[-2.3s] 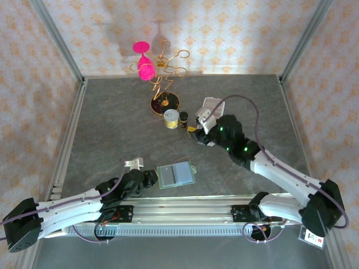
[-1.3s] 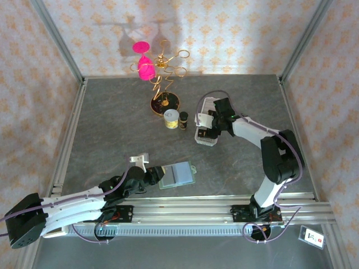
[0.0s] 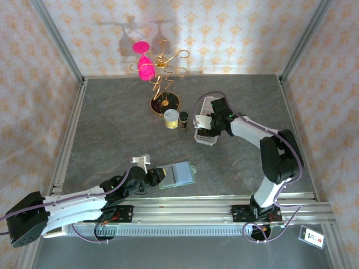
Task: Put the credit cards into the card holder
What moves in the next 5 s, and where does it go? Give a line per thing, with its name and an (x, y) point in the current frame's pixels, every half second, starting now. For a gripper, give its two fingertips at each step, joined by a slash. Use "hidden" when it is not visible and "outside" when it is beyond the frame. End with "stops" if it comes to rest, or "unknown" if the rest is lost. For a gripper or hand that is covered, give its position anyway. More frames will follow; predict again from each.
black credit card: (205, 133) (205, 136) (205, 140) (204, 142) (204, 141) (205, 141) (205, 141) hidden hidden hidden hidden
robot's right gripper: (207, 130)/(208, 122) (207, 129)/(208, 122) (207, 126)/(207, 119) (205, 132)/(207, 120) (209, 156)/(209, 141) (206, 153)/(206, 140) (204, 151)/(204, 141) (203, 144)/(203, 142) (201, 136)/(201, 136) (204, 134)/(204, 134) (206, 129)/(206, 129)

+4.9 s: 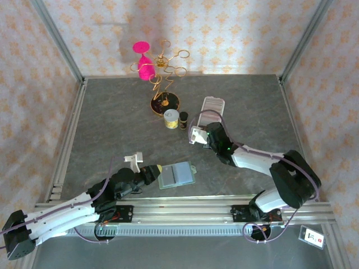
robot's right gripper: (207, 129)/(207, 129) (207, 133)/(208, 128) (204, 137)/(207, 124) (207, 122)/(215, 104) (207, 133)/(214, 116) (209, 134)/(212, 121) (209, 132)/(212, 123) (209, 131)/(211, 122) (209, 128)/(211, 120) (209, 132)/(210, 115) (205, 133)/(204, 117)

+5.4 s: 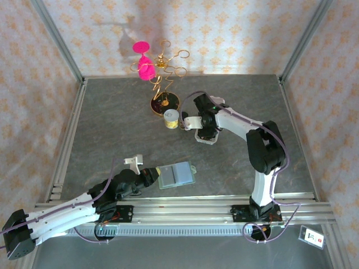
robot's right gripper: (205, 132)/(204, 120) (207, 129)/(206, 119) (210, 127)/(210, 117) (212, 129)/(212, 113) (209, 128)/(208, 114) (208, 127)/(207, 116) (207, 122)/(207, 113) (207, 122)/(207, 109) (211, 119)/(215, 109) (213, 126)/(218, 121) (218, 123)/(223, 120)

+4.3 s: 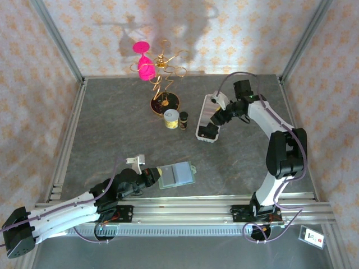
robot's right gripper: (211, 119)/(217, 112) (218, 121)/(223, 118) (218, 127)/(222, 124) (218, 129)/(222, 126) (217, 129)/(219, 127) (216, 130)/(217, 129) (215, 128)/(215, 128) (214, 127)/(214, 127) (211, 130)/(214, 128) (209, 136)/(211, 134) (210, 130)/(210, 130)

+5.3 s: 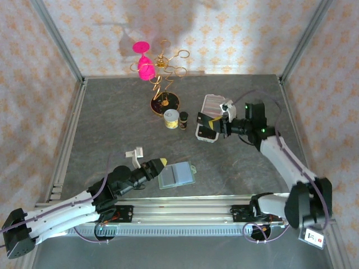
black credit card: (206, 121) (199, 124) (180, 131) (173, 134) (176, 144) (178, 149) (177, 151) (179, 159) (182, 170) (179, 168) (178, 171)
robot's left gripper: (162, 162)/(166, 160) (176, 142)/(177, 140) (176, 136)/(176, 134) (173, 134)/(173, 134) (174, 145)/(174, 145) (177, 148)/(177, 148) (176, 150)/(176, 150) (167, 153)/(169, 152) (154, 171)/(159, 168) (155, 174)/(159, 172) (157, 175)/(160, 174)
robot's right gripper: (210, 123)/(210, 123) (203, 127)/(203, 127) (184, 134)/(184, 134) (182, 136)/(186, 138) (182, 144)/(187, 140) (181, 147)/(181, 147) (181, 147)/(182, 147) (184, 152)/(184, 152) (184, 166)/(184, 166) (182, 166)/(182, 166) (180, 168)/(180, 168)

